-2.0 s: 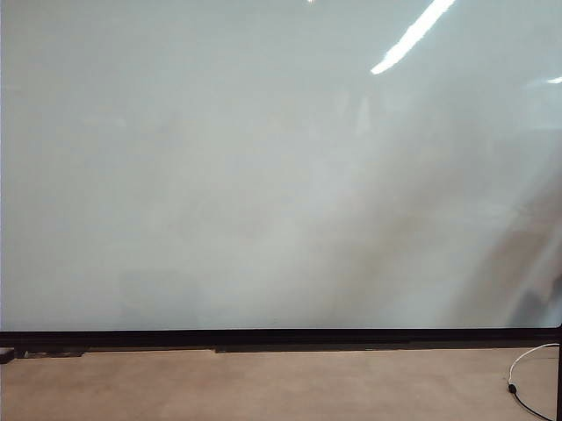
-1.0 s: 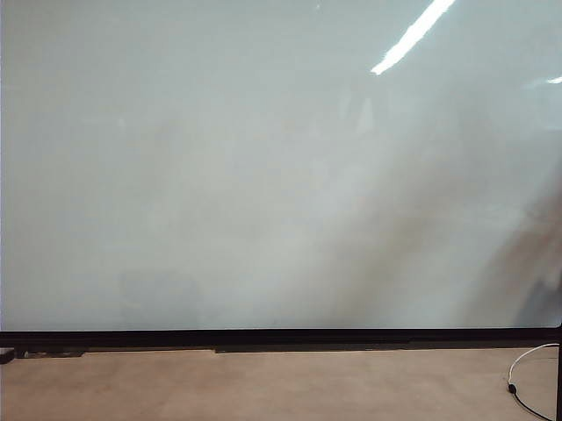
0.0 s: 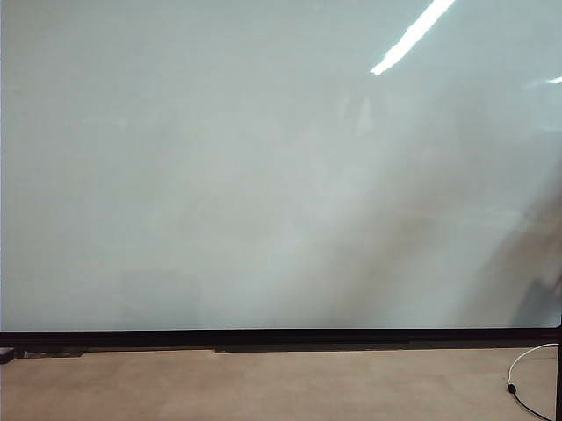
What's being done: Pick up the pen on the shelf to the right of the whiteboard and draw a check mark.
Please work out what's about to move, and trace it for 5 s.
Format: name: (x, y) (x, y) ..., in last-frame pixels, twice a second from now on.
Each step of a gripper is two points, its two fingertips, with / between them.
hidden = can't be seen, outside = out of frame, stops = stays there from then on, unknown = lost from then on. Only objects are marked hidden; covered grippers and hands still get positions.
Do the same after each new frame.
white marker pen: hidden hidden hidden hidden hidden hidden hidden hidden (541, 107) (478, 128) (411, 137)
robot's right gripper: outside outside outside outside outside outside outside outside outside (503, 104)/(510, 107) (432, 120)/(438, 123)

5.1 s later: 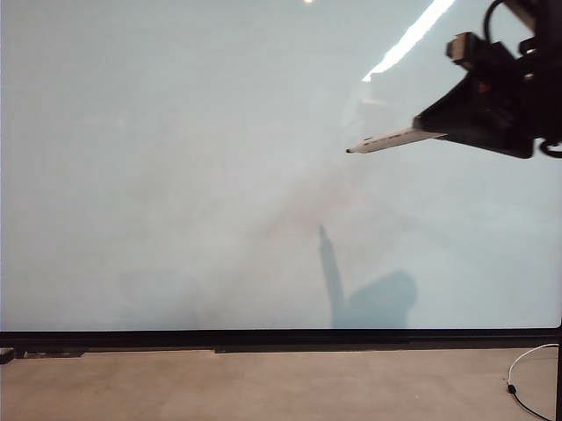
white marker pen: (400, 138) (364, 140) (351, 141) (344, 145) (342, 147) (347, 156) (360, 170) (364, 169) (375, 157) (390, 142) (406, 126)
robot's right gripper: (424, 122)/(430, 125) (386, 128)/(391, 131) (371, 129)/(376, 132) (363, 135)/(367, 138) (362, 134)/(367, 137) (365, 142)/(370, 145) (382, 163)/(387, 166) (384, 158)/(389, 160) (395, 147)/(400, 149) (412, 129)/(417, 131) (430, 107)/(436, 108)

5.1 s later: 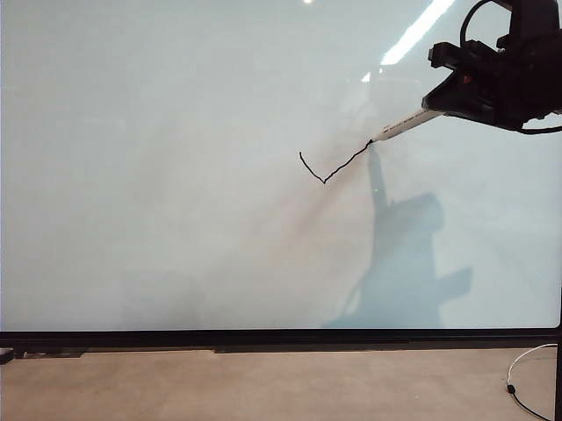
white marker pen: (410, 122) (422, 112) (448, 107) (482, 112) (501, 122) (511, 135) (516, 128) (523, 129) (530, 133) (539, 145) (545, 139)
robot's right gripper: (434, 102)/(440, 104) (441, 91)/(446, 93) (476, 81)/(482, 83) (511, 87)/(517, 88) (531, 98)/(537, 100) (543, 111)/(550, 113) (547, 110)/(554, 112) (560, 101)/outside outside outside outside

